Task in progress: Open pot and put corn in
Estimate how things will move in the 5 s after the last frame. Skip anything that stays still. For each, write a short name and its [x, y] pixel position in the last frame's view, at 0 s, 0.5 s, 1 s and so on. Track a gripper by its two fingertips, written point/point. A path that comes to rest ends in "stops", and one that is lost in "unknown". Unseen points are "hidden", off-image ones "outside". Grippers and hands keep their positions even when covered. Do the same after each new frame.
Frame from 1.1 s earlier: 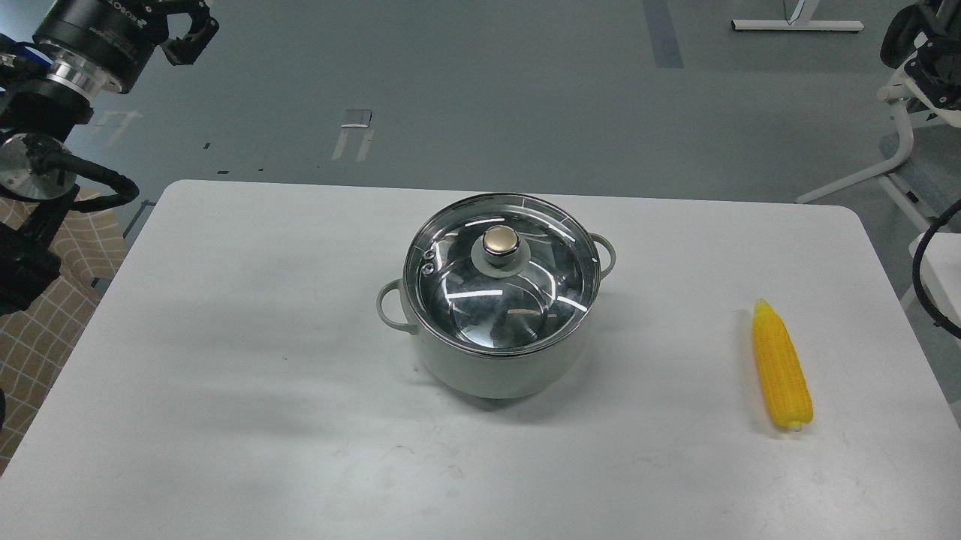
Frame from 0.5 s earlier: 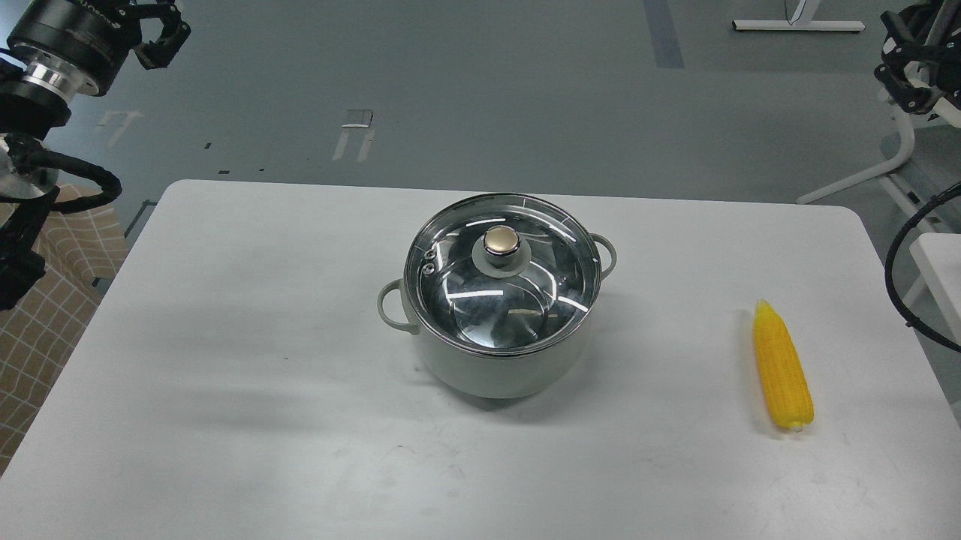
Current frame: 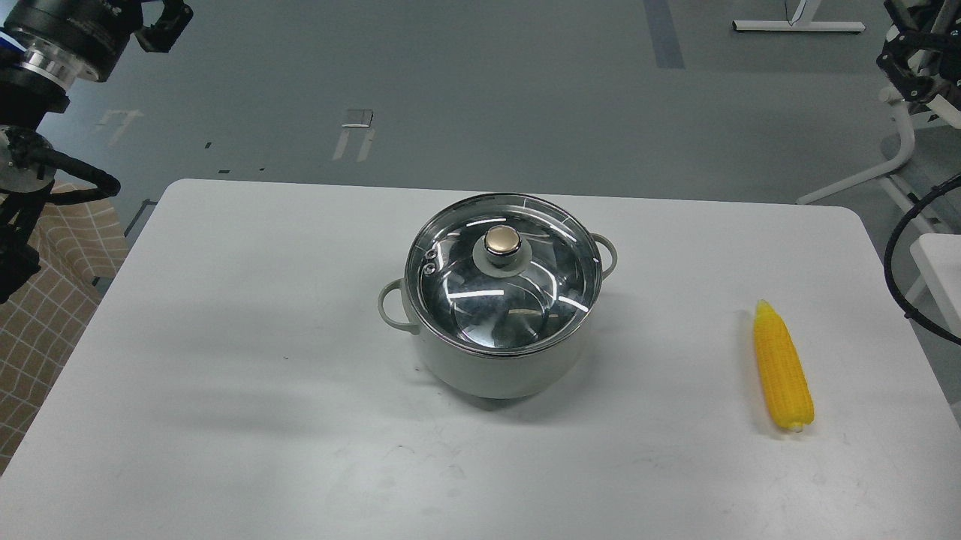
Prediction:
glass pot lid with gold knob: [502, 273] [502, 273] [502, 273] [502, 273] [502, 274] [505, 276] [488, 253] [377, 202] [218, 230] [227, 296] [222, 310]
robot's left gripper: outside outside/[387, 7] [516, 225]/[480, 180] [518, 254]/[485, 214] [529, 258]/[506, 230] [524, 268]/[503, 242] [524, 247]/[507, 226] [371, 155]/[351, 138] [222, 230]/[202, 224] [232, 275]/[211, 272] [236, 284]/[198, 279]
robot's right gripper: outside outside/[891, 5] outside outside/[939, 3] outside/[937, 5] outside/[932, 10] outside/[930, 10] outside/[929, 16] outside/[923, 32] outside/[915, 42] outside/[899, 53]

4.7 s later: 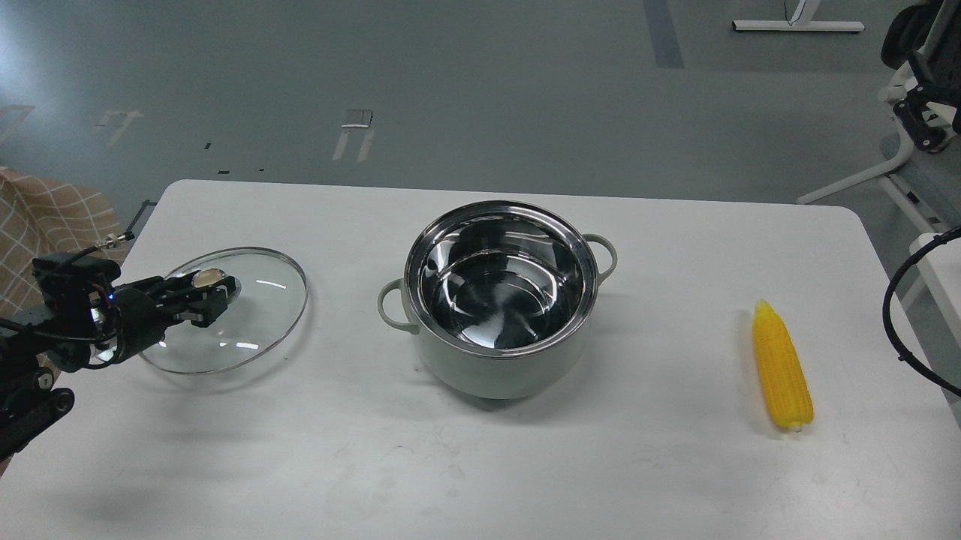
yellow corn cob: [782, 366] [782, 366] [782, 366] [782, 366] [782, 366] [782, 366] [795, 258] [624, 218] [522, 243] [510, 284] [503, 305]
robot's left gripper: [235, 285]/[197, 279] [232, 266]/[190, 261] outside/[196, 24] outside outside outside outside outside outside outside outside
robot's right gripper: outside/[911, 53] outside/[878, 105] outside [793, 289]/[851, 291] [759, 327]/[812, 335] [762, 352]/[777, 353] [793, 256]/[793, 256] [576, 159]/[576, 159] [497, 250]/[511, 244] [483, 258]/[524, 238] [525, 122]/[581, 116]

